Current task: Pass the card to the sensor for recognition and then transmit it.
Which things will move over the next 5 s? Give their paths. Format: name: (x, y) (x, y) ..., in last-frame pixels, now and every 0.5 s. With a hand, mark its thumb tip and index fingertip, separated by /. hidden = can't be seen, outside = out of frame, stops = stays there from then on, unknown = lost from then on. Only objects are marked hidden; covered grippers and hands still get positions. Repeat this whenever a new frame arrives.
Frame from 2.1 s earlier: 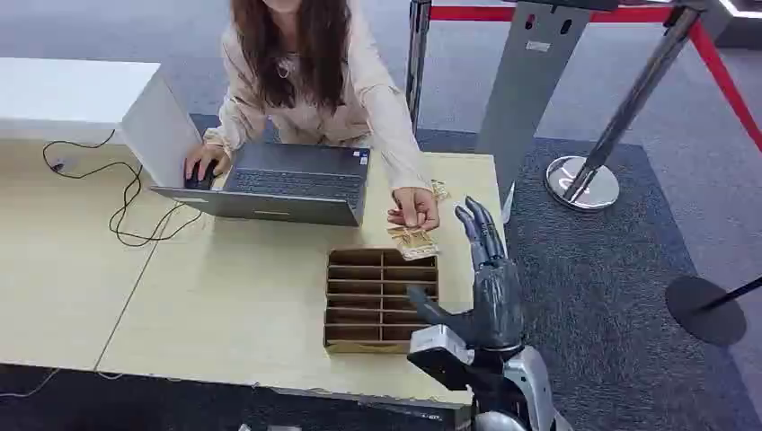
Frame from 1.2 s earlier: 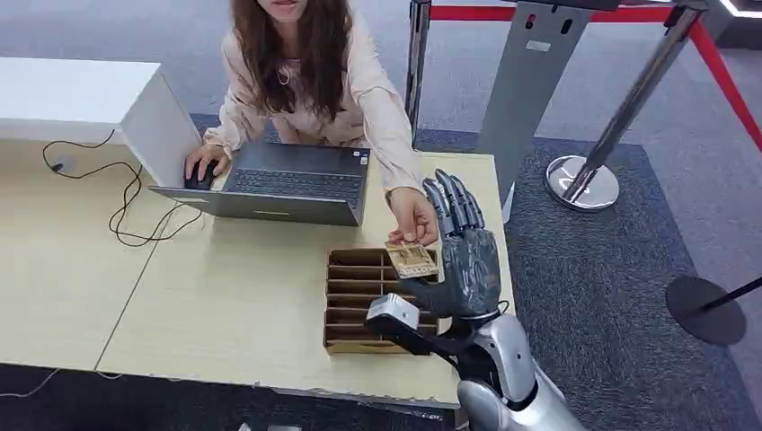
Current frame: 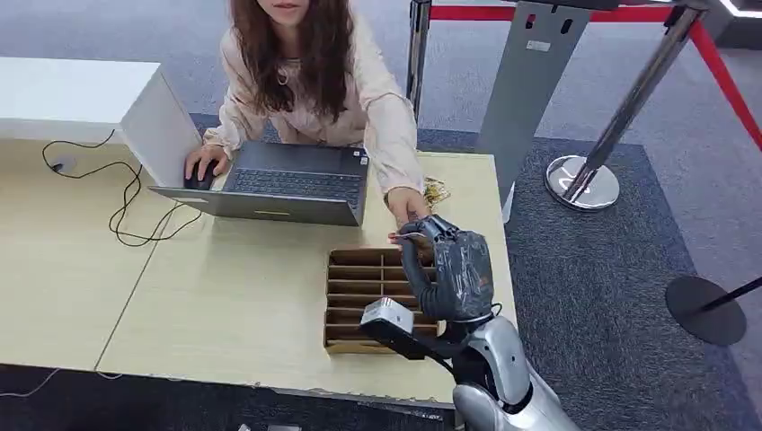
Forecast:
gold patterned card: (416, 239) (423, 242) (472, 270) (508, 299) (500, 323) (476, 337) (468, 341) (472, 312) (484, 259) (469, 214) (430, 192)
gold patterned card: (433, 191) (431, 193) (411, 185) (401, 232) hidden hidden hidden hidden hidden hidden hidden
robot hand: (406, 242)/(401, 231) (415, 245)/(410, 233) (462, 270)/(459, 257) (497, 297)/(496, 286) (489, 320)/(488, 309) (465, 333)/(463, 323) (455, 337)/(455, 325) (459, 308)/(458, 296) (472, 258)/(470, 245) (458, 212)/(453, 198) (420, 193)/(414, 179)
human hand on the right: (405, 227)/(391, 237) (416, 199)/(429, 213) (420, 178)/(423, 188) (416, 241)/(419, 252) (413, 265)/(421, 273) (406, 243)/(417, 250) outside outside (454, 105)/(446, 116) (436, 124)/(428, 136) (408, 165)/(396, 174)

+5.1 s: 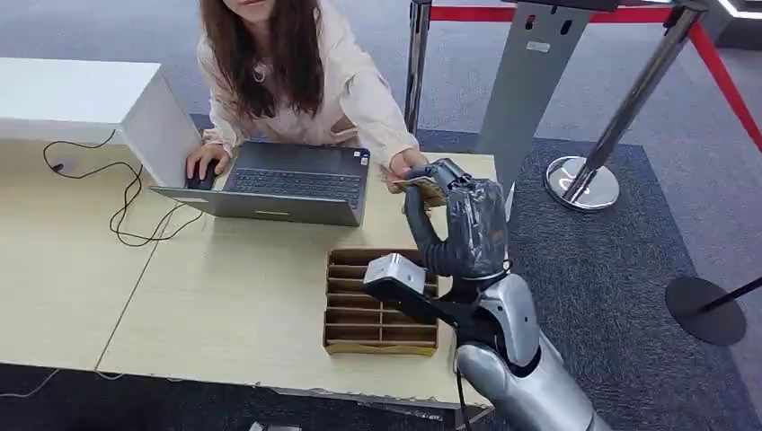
gold patterned card: (421, 189) (377, 201) (381, 185) (410, 169) (419, 192) stops
robot hand: (412, 191)/(406, 176) (362, 198)/(357, 185) (341, 221)/(343, 176) (342, 262)/(358, 176) (399, 304)/(448, 220) (425, 312)/(492, 227) (426, 315)/(490, 230) (423, 319)/(480, 236) (422, 323)/(474, 242) (410, 327)/(449, 245) (396, 318)/(410, 264)
human hand on the right: (402, 174)/(389, 182) (362, 189)/(357, 203) (381, 177)/(383, 187) (418, 166)/(430, 171) (408, 186)/(432, 192) (404, 191)/(427, 197) stops

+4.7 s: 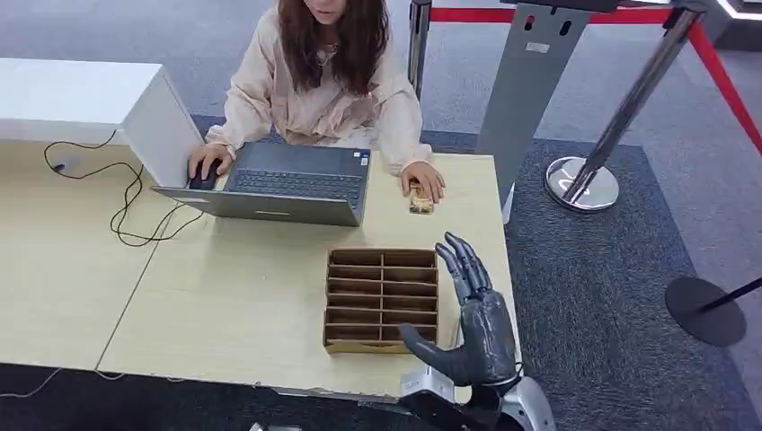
robot hand: (404, 329)/(438, 246) (391, 311)/(391, 275) (377, 290)/(377, 254) (377, 283)/(373, 245) (384, 286)/(379, 244) (395, 293)/(391, 252) (400, 295)/(399, 258) (400, 288)/(404, 254) (401, 282)/(404, 257) (402, 277)/(402, 261) (401, 286)/(399, 253)

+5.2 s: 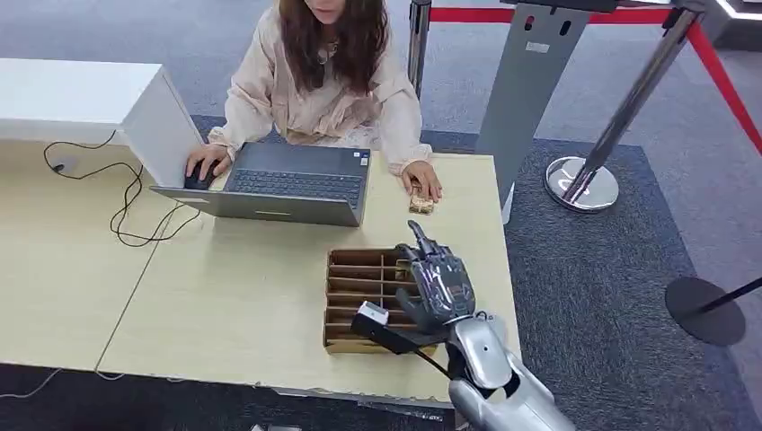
robot hand: (400, 292)/(398, 248) (398, 289)/(398, 220) (401, 282)/(400, 224) (404, 276)/(402, 228) (407, 272)/(404, 235) (408, 274)/(406, 244) (410, 275)/(407, 252) (411, 275)/(409, 253) (413, 275)/(410, 255) (413, 274)/(410, 255) (413, 268)/(411, 251)
human hand on the right: (410, 193)/(426, 198) (413, 187)/(427, 199) (394, 205)/(413, 219) (376, 223)/(399, 238) (363, 236)/(389, 253) (359, 242)/(385, 261) (360, 242)/(386, 261) (383, 220)/(407, 234) (405, 197)/(428, 206) (415, 186)/(433, 192) (414, 186)/(433, 191)

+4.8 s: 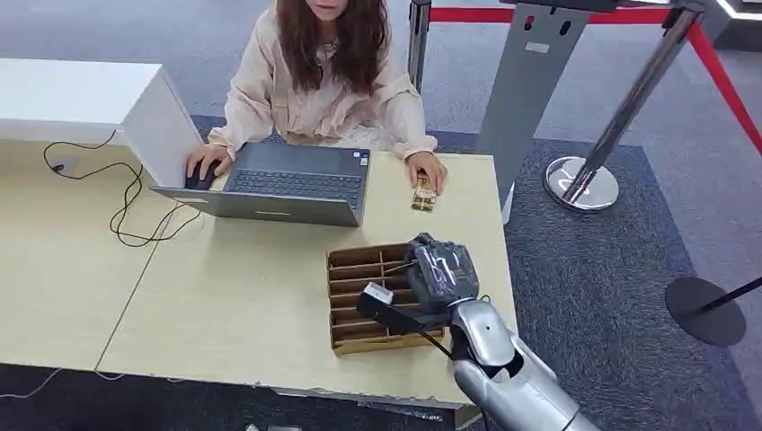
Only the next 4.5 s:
gold patterned card: (404, 267) (405, 258) (404, 250) (403, 241) (400, 232) (392, 215) (384, 198) (380, 191) (375, 179) (371, 173)
robot hand: (412, 271)/(410, 254) (416, 262)/(412, 246) (418, 255)/(415, 241) (420, 249)/(417, 235) (418, 242)/(416, 229) (411, 225)/(409, 212) (405, 209)/(402, 196) (400, 200)/(396, 187) (389, 213)/(399, 161) (382, 220)/(401, 145)
human hand on the right: (414, 186)/(433, 191) (414, 186)/(433, 191) (416, 186)/(429, 200) (415, 192)/(425, 213) (406, 218)/(418, 239) (393, 201)/(394, 218) (379, 185)/(370, 196) (375, 179)/(356, 185) (376, 170)/(360, 181) (376, 166)/(362, 179)

